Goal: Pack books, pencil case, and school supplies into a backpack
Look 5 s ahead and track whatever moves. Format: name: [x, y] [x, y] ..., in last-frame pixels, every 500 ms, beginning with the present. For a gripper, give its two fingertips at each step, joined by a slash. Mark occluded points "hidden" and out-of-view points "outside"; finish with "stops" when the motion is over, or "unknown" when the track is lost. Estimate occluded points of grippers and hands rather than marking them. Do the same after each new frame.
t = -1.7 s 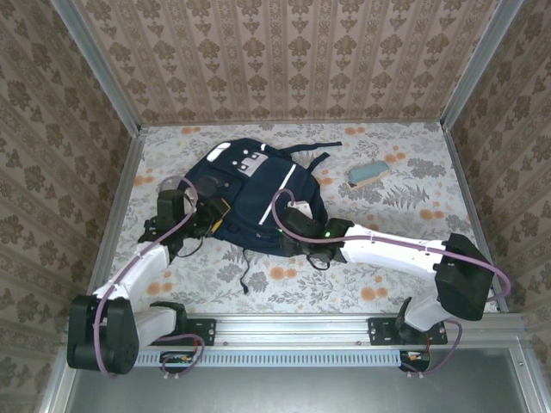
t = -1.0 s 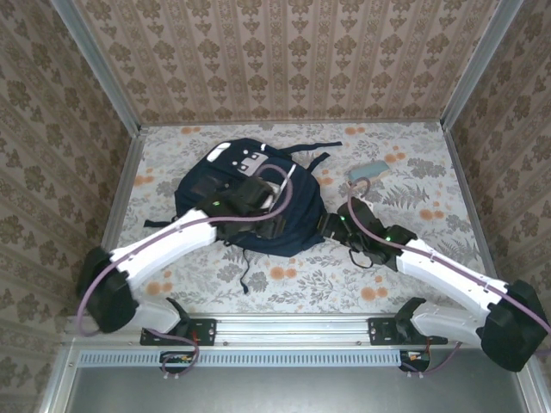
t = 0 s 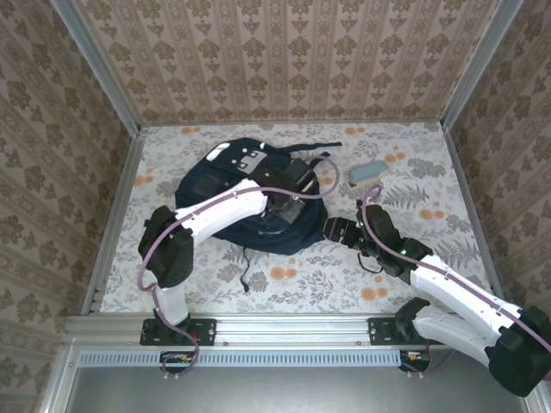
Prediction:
navy blue backpack: [253, 195] [256, 195] [259, 193] [262, 190] stops
left gripper: [290, 217]/[282, 213] [287, 194]/[283, 196] [286, 179]/[284, 185] stops
right gripper: [327, 222]/[324, 235] [295, 226]/[295, 238] [271, 231]/[274, 240] [265, 230]/[267, 237] [272, 224]/[274, 232] [281, 224]/[283, 234] [281, 226]/[284, 235] [281, 224]/[283, 232] [281, 222]/[282, 229] [294, 225]/[297, 237] [275, 235]/[281, 247]

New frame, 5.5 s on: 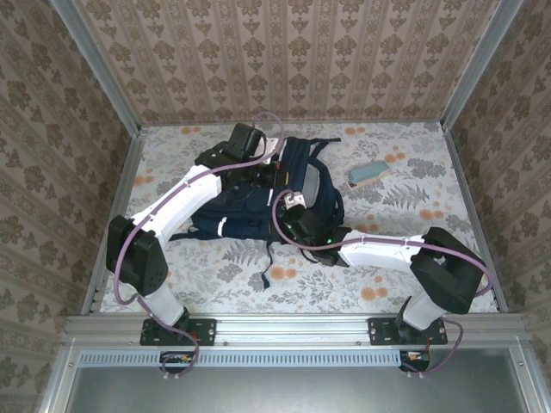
navy blue backpack: [266, 189] [265, 189] [264, 189] [264, 190] [263, 190] [263, 190] [261, 192] [249, 195] [236, 197] [225, 198] [214, 198]
left gripper: [288, 176]/[287, 182] [287, 174]/[286, 180] [273, 178]/[274, 186] [246, 193]/[250, 206] [257, 214]/[245, 231] [255, 222]/[249, 230] [250, 223]/[244, 231] [228, 219]/[222, 226] [210, 216]/[205, 223] [211, 227]/[206, 234] [212, 238]/[208, 245]
right gripper: [270, 225]/[272, 234] [272, 221]/[274, 229] [272, 222]/[274, 229] [269, 229]/[270, 236] [269, 229]/[270, 236] [270, 231]/[272, 237] [294, 234]/[295, 241] [295, 222]/[298, 229] [274, 218]/[277, 226] [252, 223]/[255, 232] [230, 229]/[233, 239]

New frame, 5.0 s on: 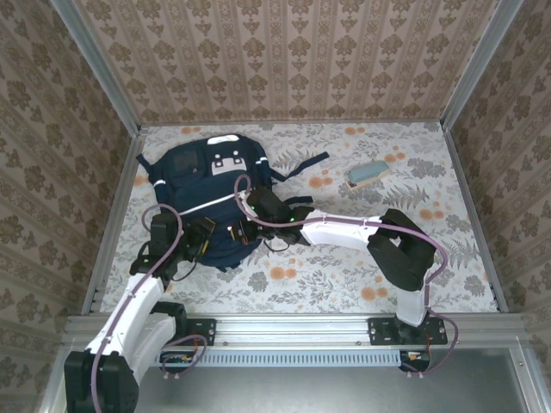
navy blue backpack: [214, 198] [214, 198] [215, 200] [221, 201] [222, 201] [226, 205] [232, 207] [240, 209] [245, 210] stops
right gripper: [230, 229]/[233, 239] [238, 234]/[242, 244] [245, 240]/[250, 248] [231, 244]/[235, 251] [244, 246]/[249, 252] [268, 229]/[272, 236] [280, 220]/[284, 227] [284, 225]/[288, 232] [282, 234]/[285, 241] [279, 234]/[282, 241] [289, 214]/[292, 221]

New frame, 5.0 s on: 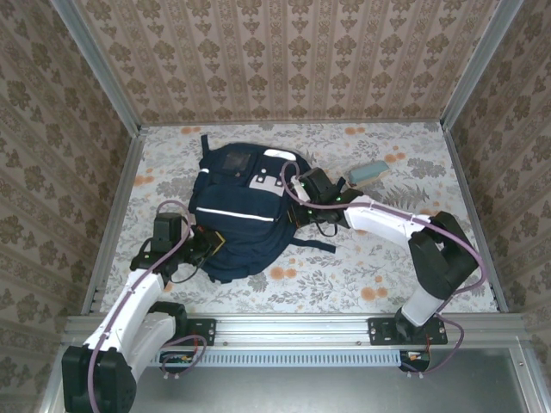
navy blue backpack: [246, 209] [247, 210] [261, 210] [261, 210] [262, 211] [263, 211] [261, 210] [260, 209] stops
left gripper: [221, 243]/[216, 250] [223, 244]/[218, 250] [226, 235]/[213, 250] [241, 215]/[231, 228] [256, 196]/[250, 205] [271, 176]/[269, 182] [271, 176]/[268, 182] [270, 176]/[268, 182] [269, 174]/[267, 180] [269, 167]/[269, 178] [277, 195]/[276, 210]
right gripper: [289, 214]/[292, 221] [294, 207]/[296, 214] [307, 199]/[309, 206] [299, 198]/[301, 206] [291, 197]/[294, 206] [282, 196]/[286, 206] [283, 219]/[287, 227] [282, 234]/[287, 241] [279, 247]/[284, 254] [289, 222]/[294, 232] [289, 197]/[291, 207]

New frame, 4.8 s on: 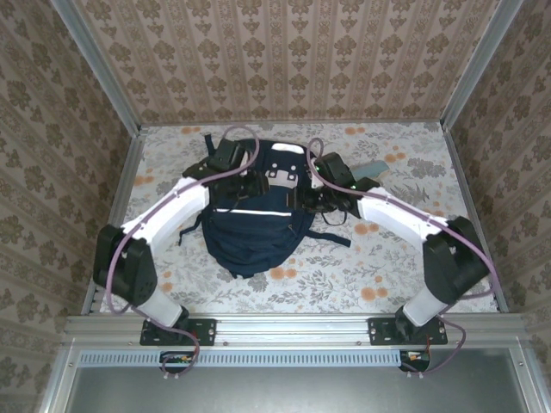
navy blue backpack: [258, 206] [257, 205] [246, 205] [241, 206] [236, 205] [248, 200] [259, 196] [264, 195] stops
left gripper: [267, 177]/[268, 193] [291, 223]/[288, 236] [287, 236]/[282, 242] [280, 239]/[275, 245] [272, 240]/[266, 246] [260, 234]/[255, 241] [255, 227]/[251, 235] [267, 219]/[266, 231] [266, 222]/[264, 232] [266, 225]/[261, 233] [258, 225]/[252, 231]
right gripper: [287, 194]/[288, 207] [293, 200]/[295, 207] [285, 201]/[288, 208] [281, 201]/[283, 208] [276, 201]/[279, 208] [283, 193]/[284, 200] [289, 188]/[289, 195] [294, 187]/[294, 194] stops

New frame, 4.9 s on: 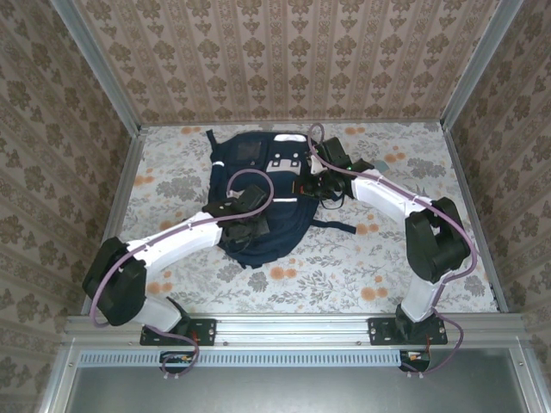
navy blue backpack: [265, 195] [269, 196] [271, 190] [280, 199] stops
teal pencil case: [368, 174] [368, 174] [368, 174] [368, 174] [368, 174] [368, 174] [368, 173] [368, 172] [369, 173] [374, 179] [380, 186]
left gripper: [265, 227]/[259, 233] [229, 215]/[225, 221] [233, 206]/[232, 213] [261, 225]/[258, 231] [260, 226]/[257, 233] [254, 225]/[251, 231] [255, 218]/[252, 229] [256, 212]/[252, 226] [262, 207]/[256, 225] [279, 211]/[270, 227] [300, 220]/[289, 231]
right gripper: [294, 183]/[293, 190] [299, 186]/[299, 193] [302, 178]/[302, 185] [314, 178]/[310, 189] [309, 204]/[316, 213] [311, 204]/[318, 213] [328, 188]/[336, 201] [345, 173]/[355, 190] [357, 165]/[370, 182] [365, 170]/[379, 186] [376, 177]/[389, 191]

